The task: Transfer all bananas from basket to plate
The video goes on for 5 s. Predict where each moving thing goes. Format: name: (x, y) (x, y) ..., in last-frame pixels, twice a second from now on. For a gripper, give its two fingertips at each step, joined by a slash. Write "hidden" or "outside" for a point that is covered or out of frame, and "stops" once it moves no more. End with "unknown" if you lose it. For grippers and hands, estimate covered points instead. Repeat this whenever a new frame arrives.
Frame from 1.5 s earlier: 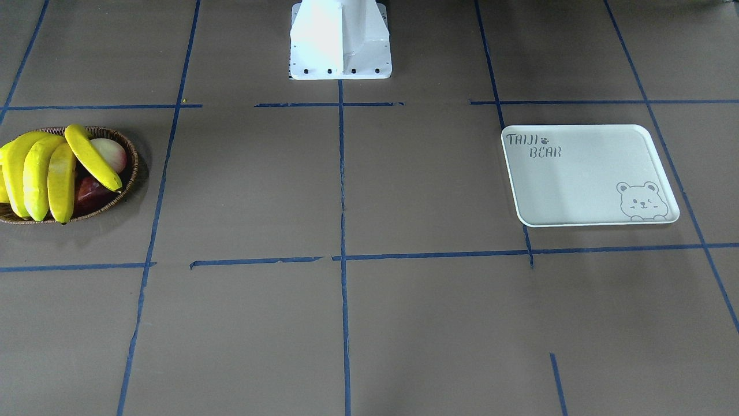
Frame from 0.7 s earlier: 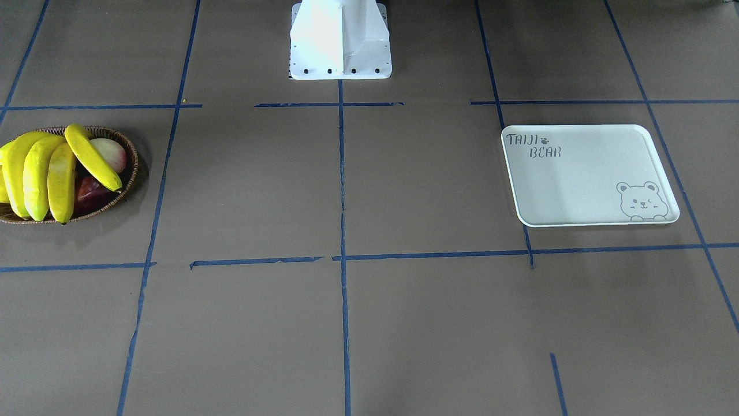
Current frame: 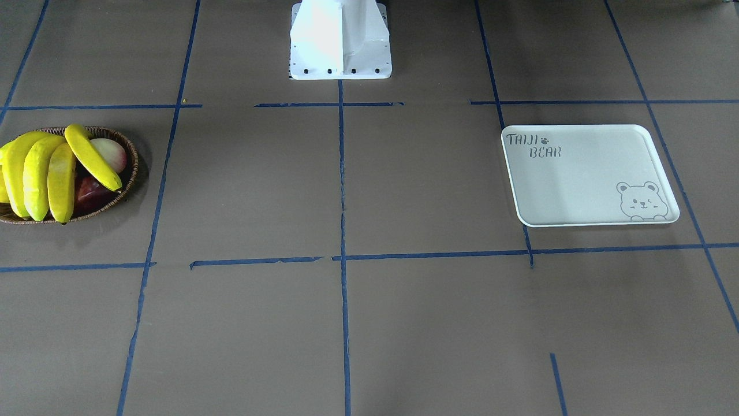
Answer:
slender yellow banana: (91, 157) (91, 157) (91, 157) (91, 157) (91, 157) (91, 157) (91, 157) (91, 157) (82, 151) (71, 143) (59, 134)
robot's right gripper: outside outside outside (45, 142)/outside (87, 128)/(42, 146) (98, 129)/(64, 144) (97, 132)/(63, 147) (96, 133)/(63, 148) (92, 136)/(65, 148) (86, 136)/(70, 143) (61, 112)/(44, 120)

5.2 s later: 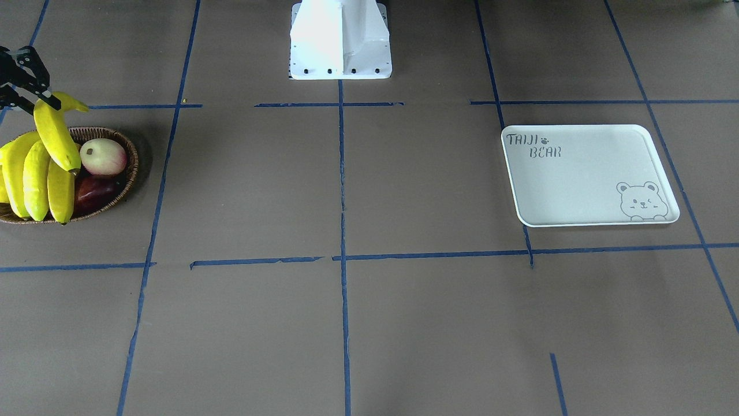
slender yellow banana: (55, 132) (150, 147) (228, 152) (272, 137) (317, 121) (340, 116) (343, 118) (365, 127) (433, 156) (500, 185) (585, 177)
robot's left gripper: outside outside/(714, 160) (625, 192)/(594, 190) (485, 174)/(457, 170) (406, 141)/(377, 134) (365, 121)/(333, 111) (352, 119)/(322, 109) (341, 122)/(329, 118) (356, 140)/(344, 137) (471, 198)/(462, 199) (611, 191)/(601, 193)
robot's right gripper: (62, 108)/(46, 116) (149, 127)/(134, 133) (244, 125)/(230, 130) (310, 98)/(298, 105) (339, 90)/(326, 98) (347, 86)/(335, 94) (348, 84)/(336, 93) (351, 80)/(333, 92) (352, 67)/(320, 90) (320, 71)/(285, 91) (284, 92)/(243, 105)

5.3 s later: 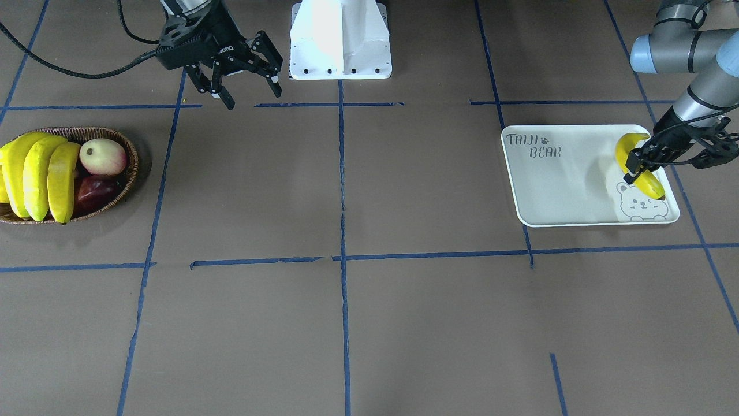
robot's left gripper: (638, 180)/(627, 182) (640, 179)/(630, 182) (654, 176)/(625, 180) (662, 166)/(631, 170) (648, 154)/(616, 154) (637, 154)/(606, 152) (625, 155)/(594, 155) stops
robot's right gripper: (279, 94)/(236, 106) (277, 94)/(235, 106) (275, 97)/(232, 108) (230, 107)/(184, 117) (98, 109)/(47, 122) (11, 101)/outside (7, 115)/outside (14, 123)/outside (26, 140)/outside (36, 140)/outside (33, 135)/(1, 140)

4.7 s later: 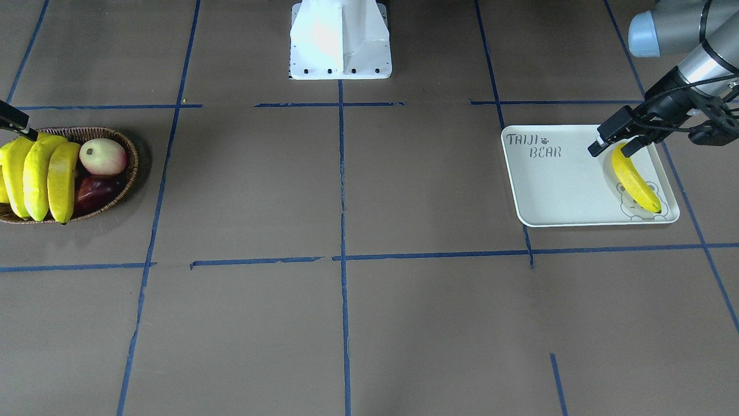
large curved yellow banana: (16, 172) (16, 172) (16, 172) (14, 164) (8, 149) (3, 133) (52, 148) (125, 176) (193, 180) (254, 156) (315, 132)
robot's left gripper: (623, 155)/(592, 154) (623, 155)/(592, 154) (623, 155)/(592, 154) (623, 155)/(592, 154) (623, 155)/(592, 154) (623, 155)/(592, 154) (620, 155)/(589, 154) (581, 160)/(554, 161) (501, 143)/(476, 143) (425, 138)/(393, 132) (373, 130)/(339, 120)
robot's right gripper: (36, 137)/outside (32, 136)/(3, 140) (32, 141)/(5, 144) (32, 147)/(7, 150) (21, 147)/(5, 150) outside outside (133, 156)/(114, 163) (271, 128)/(253, 135) (321, 101)/(305, 110) (335, 95)/(318, 103)

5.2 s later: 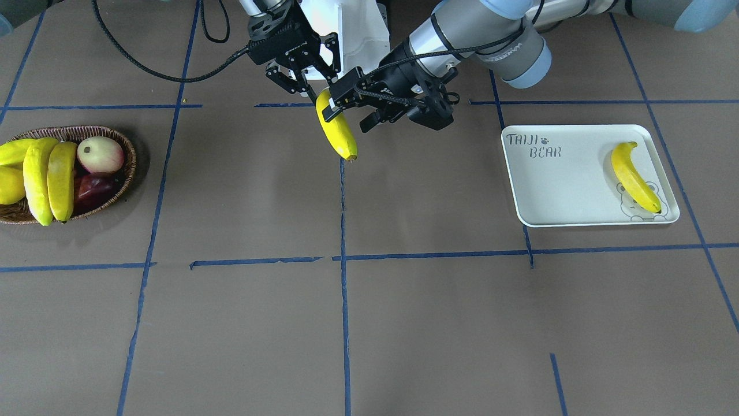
large curved yellow banana: (335, 125) (336, 125) (337, 125) (340, 127) (422, 138) (509, 149) (596, 160) (605, 167) (601, 173) stops
robot's left gripper: (360, 128)/(326, 118) (346, 131)/(314, 122) (334, 132)/(321, 129) (345, 142)/(333, 139) (444, 177)/(432, 178) (551, 175)/(539, 178) (603, 170)/(591, 173) (614, 172)/(592, 178) (599, 151)/(567, 156) (555, 144)/(521, 150) (513, 144)/(478, 150)
robot's right gripper: (336, 94)/(319, 102) (337, 93)/(320, 101) (339, 90)/(319, 100) (344, 72)/(304, 93) (314, 68)/(270, 87) (290, 81)/(244, 97) (287, 88)/(241, 103) (282, 92)/(236, 106) (230, 105)/(183, 118) (125, 111)/(76, 125) (44, 120)/outside

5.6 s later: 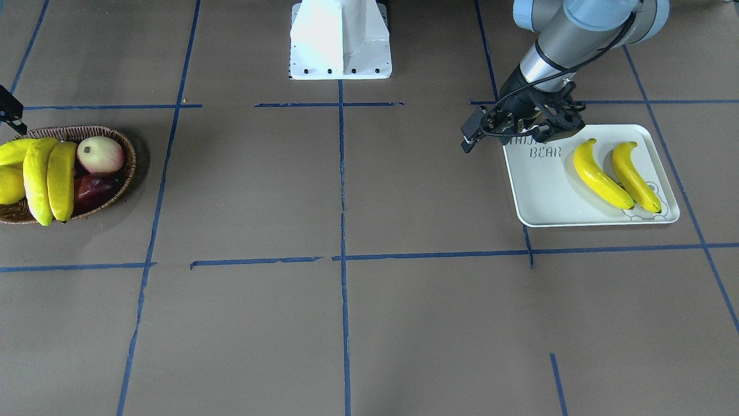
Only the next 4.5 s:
bright greenish-yellow banana: (37, 180) (37, 180) (37, 180) (37, 180) (36, 180) (34, 179) (31, 178) (18, 154) (29, 128) (163, 162)
robot's left gripper: (500, 143)/(466, 149) (502, 145)/(467, 152) (502, 145)/(467, 152) (502, 146)/(467, 152) (502, 146)/(468, 152) (501, 145)/(466, 152) (500, 145)/(466, 152) (500, 145)/(465, 152) (497, 144)/(462, 151) (476, 139)/(442, 144)
robot's right gripper: (27, 130)/outside (31, 145)/outside (42, 152)/(8, 159) (46, 154)/(12, 161) (52, 156)/(18, 164) (50, 157)/(21, 163) (41, 156)/(24, 160) outside (7, 128)/outside (184, 134)/(168, 138)

